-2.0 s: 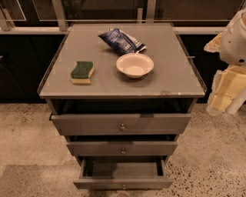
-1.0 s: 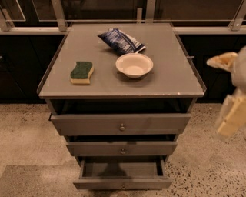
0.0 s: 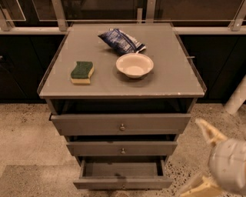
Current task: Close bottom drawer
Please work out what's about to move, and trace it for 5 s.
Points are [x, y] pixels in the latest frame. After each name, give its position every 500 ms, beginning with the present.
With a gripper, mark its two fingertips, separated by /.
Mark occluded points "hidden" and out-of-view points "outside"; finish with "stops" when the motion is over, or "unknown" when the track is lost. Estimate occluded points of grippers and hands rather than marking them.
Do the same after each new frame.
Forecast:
robot gripper with yellow fingers: [196, 120]/[180, 195] outside outside outside [183, 191]/[168, 195] [177, 187]/[166, 195] [170, 189]/[164, 195] [163, 193]/[161, 195] [159, 195]/[159, 195] [147, 195]/[146, 195] [139, 195]/[138, 195]

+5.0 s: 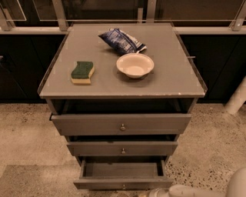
gray wooden drawer with knob: [123, 173] [123, 173] [123, 173] [123, 172] [123, 169] [123, 168] [123, 166] [123, 165] [123, 164] [123, 161] [123, 159]
robot gripper with yellow fingers: [139, 195]/[138, 195] [137, 194]/[137, 195] [136, 194]/[135, 195] [132, 187]/[131, 189] [131, 183]/[130, 185] [127, 179]/[125, 181] [125, 177]/[124, 179] [124, 177]/[124, 179] [128, 175]/[128, 178] [133, 172]/[133, 174] [137, 168]/[136, 170]

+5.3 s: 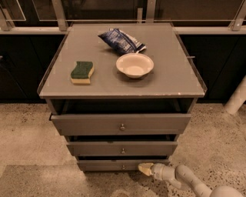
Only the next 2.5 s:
robot gripper with yellow fingers: [140, 165]/[139, 167] [140, 165]/[139, 167] [139, 165]/[138, 168] [157, 158]/[156, 161] [170, 157]/[163, 160] [178, 157]/[165, 162]

